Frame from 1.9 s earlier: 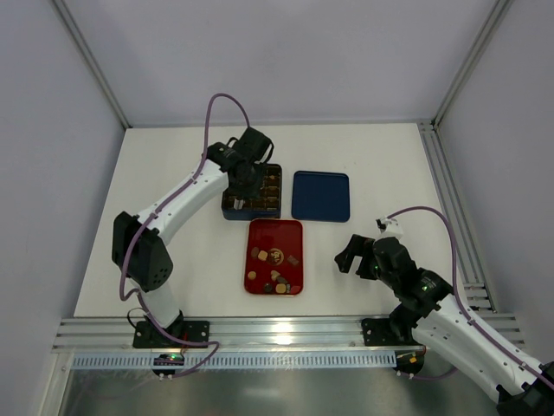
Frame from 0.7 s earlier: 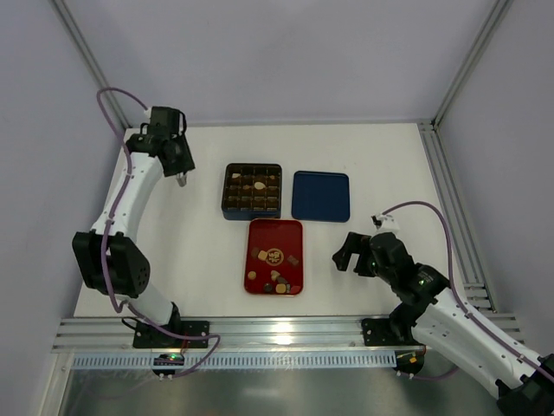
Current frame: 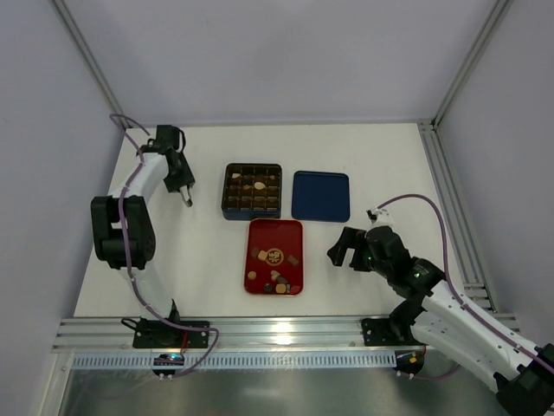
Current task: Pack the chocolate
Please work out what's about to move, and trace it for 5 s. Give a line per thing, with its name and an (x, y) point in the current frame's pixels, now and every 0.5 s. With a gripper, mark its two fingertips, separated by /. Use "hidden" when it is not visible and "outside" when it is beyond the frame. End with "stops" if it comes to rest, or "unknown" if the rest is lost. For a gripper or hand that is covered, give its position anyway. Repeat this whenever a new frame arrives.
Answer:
blue tin lid: (320, 196) (320, 196) (320, 196) (320, 196) (320, 196) (320, 196) (320, 196) (322, 195) (327, 194) (333, 191) (334, 188)
robot's left gripper: (180, 191)/(190, 187) (180, 203)/(194, 197) (176, 208)/(197, 200) (174, 208)/(199, 198) (187, 176)/(214, 164) (262, 202)/(288, 203) (279, 201)/(304, 202) (289, 193)/(314, 193) (290, 183)/(312, 181) (295, 183)/(316, 181) (302, 186)/(321, 182)
robot's right gripper: (329, 252)/(356, 255) (327, 251)/(354, 255) (324, 248)/(351, 252) (323, 245)/(350, 249) (343, 207)/(369, 219) (340, 193)/(356, 200) (343, 192)/(350, 194) (350, 195)/(351, 195) (358, 195)/(358, 196) (365, 195)/(365, 195) (364, 192)/(365, 192)

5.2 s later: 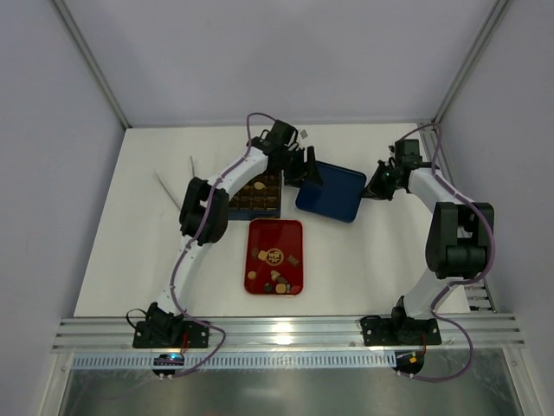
blue tin lid: (331, 192) (331, 190) (319, 197) (300, 187) (296, 187) (295, 187) (295, 186) (295, 185) (283, 169) (251, 161) (243, 171)
robot's left gripper: (307, 188)/(322, 184) (317, 182)/(318, 182) (307, 187)/(307, 187) (282, 180)/(283, 180) (281, 181)/(282, 181) (281, 181)/(282, 181) (281, 181)/(282, 180) (264, 173)/(285, 163) (186, 130)/(206, 113) (185, 155)/(206, 141) (202, 170)/(223, 158)
robot's right gripper: (362, 195)/(362, 196) (359, 200)/(359, 201) (334, 194)/(354, 200) (287, 210)/(313, 197) (281, 218)/(297, 202) (288, 206)/(297, 197) (296, 197)/(297, 196) (295, 196)/(297, 194) (277, 178)/(279, 176) (249, 163)/(250, 164) (249, 165)/(250, 166)

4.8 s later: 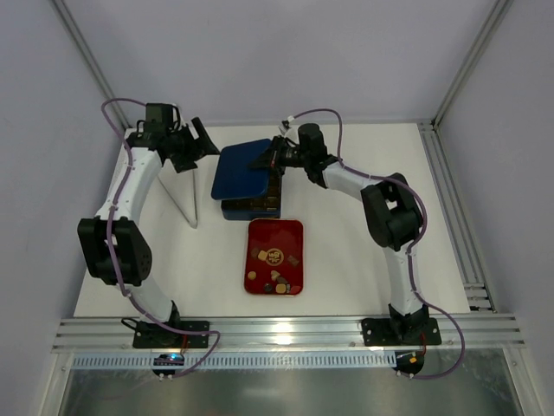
blue tin lid: (242, 170) (246, 173) (248, 176) (250, 182) (252, 183) (254, 183) (255, 185) (257, 185) stops
robot's left gripper: (198, 165)/(219, 153) (209, 178)/(229, 167) (213, 183)/(232, 172) (216, 184)/(235, 174) (221, 189)/(240, 180) (224, 193)/(242, 184) (228, 193)/(247, 184) (230, 190)/(249, 181) (231, 190)/(250, 182) (232, 187)/(252, 180) (230, 190)/(251, 185)
robot's right gripper: (248, 167)/(249, 168) (252, 170)/(253, 171) (253, 174)/(254, 175) (255, 180)/(256, 181) (261, 177)/(262, 180) (268, 179)/(270, 183) (278, 180)/(279, 184) (284, 180)/(286, 184) (289, 183)/(292, 188) (292, 185)/(299, 191) (285, 191)/(295, 197)

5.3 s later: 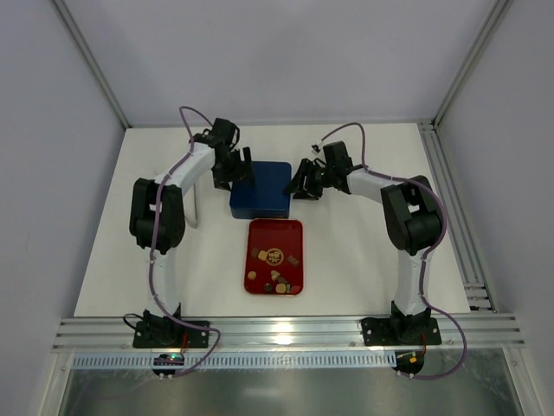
robot's left gripper: (232, 190)/(253, 185) (233, 190)/(255, 185) (234, 191)/(255, 186) (234, 192)/(255, 186) (231, 189)/(254, 184) (228, 179)/(251, 174) (230, 176)/(253, 170) (231, 175)/(253, 169) (232, 175)/(254, 170) (238, 188)/(258, 182) (223, 188)/(243, 179)
robot's right gripper: (285, 193)/(294, 198) (287, 195)/(293, 197) (288, 196)/(292, 198) (286, 196)/(294, 200) (285, 182)/(296, 188) (286, 170)/(296, 177) (285, 166)/(294, 173) (286, 161)/(293, 167) stops

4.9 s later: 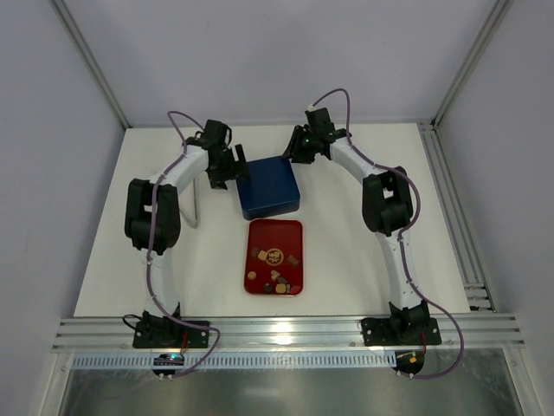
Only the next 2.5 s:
robot's left gripper: (228, 188)/(249, 180) (220, 185)/(238, 176) (230, 179)/(240, 174) (229, 176)/(243, 169) (234, 175)/(251, 166) (232, 172)/(251, 163)
robot's right gripper: (283, 160)/(292, 163) (283, 162)/(292, 164) (284, 165)/(293, 168) (284, 169)/(293, 172) (284, 175)/(293, 180) (287, 172)/(295, 177)

